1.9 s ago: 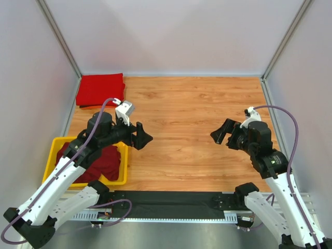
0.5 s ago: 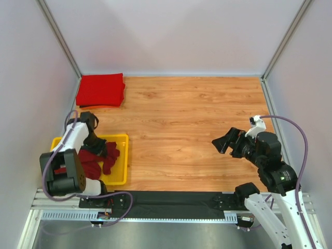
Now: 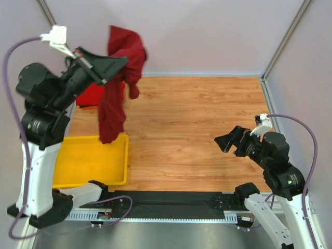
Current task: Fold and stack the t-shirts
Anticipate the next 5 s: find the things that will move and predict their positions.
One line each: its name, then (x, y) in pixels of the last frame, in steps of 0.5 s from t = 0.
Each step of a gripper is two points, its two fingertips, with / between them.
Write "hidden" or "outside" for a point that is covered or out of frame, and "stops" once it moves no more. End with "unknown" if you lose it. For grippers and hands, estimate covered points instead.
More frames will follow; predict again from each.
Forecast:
dark red t-shirt: (120, 80) (189, 126) (190, 126) (190, 126) (195, 123) (199, 122) (200, 123) stops
robot's left gripper: (130, 57)/(130, 57) (176, 131)/(182, 131) (150, 140)/(159, 138) (146, 125)/(156, 122) (149, 126)/(149, 126) (148, 124)/(148, 124) (142, 107)/(148, 105) (137, 111)/(142, 109) (145, 105)/(148, 103) (143, 102)/(143, 102) (140, 110)/(140, 110)
robot's right gripper: (216, 138)/(231, 140) (218, 141)/(234, 145) (211, 135)/(224, 140) (213, 136)/(223, 142) (216, 134)/(216, 135) (236, 120)/(237, 121) (229, 119)/(240, 124) (216, 98)/(225, 102) (208, 99)/(215, 102) (220, 94)/(220, 94) (243, 104)/(243, 104)

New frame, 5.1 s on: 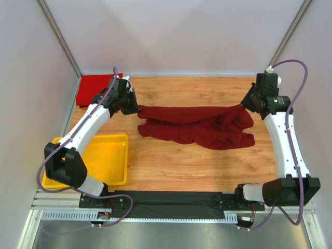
dark red t-shirt: (201, 126) (202, 126) (200, 139) (199, 148) stops
robot's left gripper: (140, 110)/(140, 110) (138, 93)/(138, 93) (134, 121)/(134, 121) (130, 125)/(130, 125) (131, 125)/(131, 125) (132, 125)/(132, 125) (132, 125)/(132, 125) (133, 124)/(133, 124) (134, 125)/(134, 125) stops
robot's right gripper: (245, 104)/(245, 104) (261, 100)/(261, 100) (217, 134)/(218, 134) (226, 128)/(233, 131) (218, 154)/(224, 157) (233, 140)/(238, 145) (234, 139)/(238, 143) (234, 141)/(235, 142) (244, 132)/(244, 132) (237, 135)/(241, 139) (233, 140)/(237, 144)

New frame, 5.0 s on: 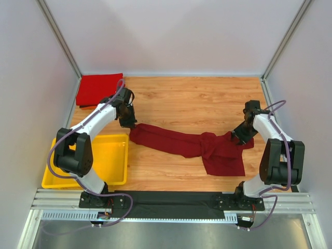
robot's left gripper: (135, 127)/(135, 127) (135, 127)/(135, 127) (136, 127)/(136, 127) (142, 127)/(142, 127) (142, 127)/(142, 127) (142, 127)/(142, 127) (142, 129)/(142, 129) stops
robot's right gripper: (233, 140)/(237, 144) (232, 141)/(236, 146) (238, 143)/(238, 143) (240, 135)/(242, 137) (227, 156)/(229, 158) (235, 139)/(241, 144) (233, 140)/(238, 146) (232, 142)/(236, 147) (236, 144)/(236, 144) (234, 153)/(234, 153) (234, 141)/(239, 146)

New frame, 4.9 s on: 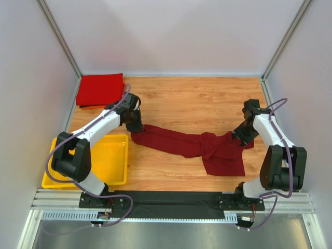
robot's left gripper: (142, 131)/(142, 131) (142, 130)/(142, 130) (142, 130)/(142, 130) (143, 130)/(143, 130) (143, 130)/(143, 130) (143, 133)/(143, 133) (168, 135)/(174, 137) (204, 144)/(209, 149) (217, 149)/(221, 153) (215, 159)/(215, 159) (214, 160)/(214, 160)
robot's right gripper: (234, 141)/(239, 146) (234, 142)/(239, 147) (234, 142)/(237, 146) (235, 144)/(235, 144) (241, 135)/(241, 135) (238, 143)/(240, 145) (237, 140)/(242, 146) (238, 142)/(243, 147) (238, 145)/(242, 151) (235, 148)/(239, 153) (235, 144)/(238, 150)

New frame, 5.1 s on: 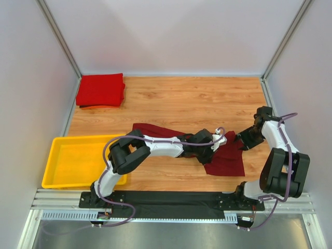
dark red t-shirt: (199, 148) (199, 148) (199, 148) (199, 148) (200, 147) (202, 147) (204, 146) (204, 146) (205, 145) (202, 140) (191, 120)
robot's left gripper: (211, 162)/(211, 162) (211, 162)/(211, 162) (212, 161)/(212, 161) (211, 161)/(211, 161) (207, 154)/(210, 157) (143, 112)/(150, 112) (138, 117)/(143, 116) (142, 120)/(147, 120) (148, 121)/(149, 121) (141, 101)/(141, 101) (92, 82)/(92, 82)
robot's right gripper: (235, 143)/(238, 149) (235, 142)/(238, 148) (234, 143)/(237, 148) (235, 144)/(236, 146) (239, 143)/(239, 143) (261, 132)/(261, 132) (267, 126)/(267, 126) (262, 124)/(262, 124) (261, 124)/(261, 124) (271, 98)/(271, 98) (312, 93)/(312, 93)

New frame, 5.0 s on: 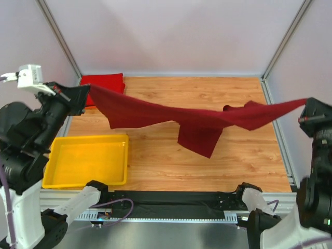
dark red t-shirt: (190, 118) (201, 133) (209, 114) (216, 104) (210, 117) (213, 104) (222, 115) (208, 147) (196, 135) (196, 122) (196, 123)
robot's left gripper: (90, 83)/(90, 83) (115, 80)/(115, 80) (120, 60)/(120, 60) (108, 78)/(108, 78) (123, 82)/(123, 82) (130, 60)/(130, 60) (99, 87)/(99, 87) (119, 82)/(119, 82) (133, 81)/(133, 81) (137, 83)/(137, 83) (133, 84)/(133, 84)
robot's right gripper: (314, 97)/(314, 97) (310, 81)/(310, 81) (307, 55)/(307, 55) (328, 78)/(328, 78) (297, 93)/(297, 93) (299, 47)/(299, 47) outside outside (259, 63)/(259, 63) (238, 69)/(238, 69) (251, 77)/(251, 77)

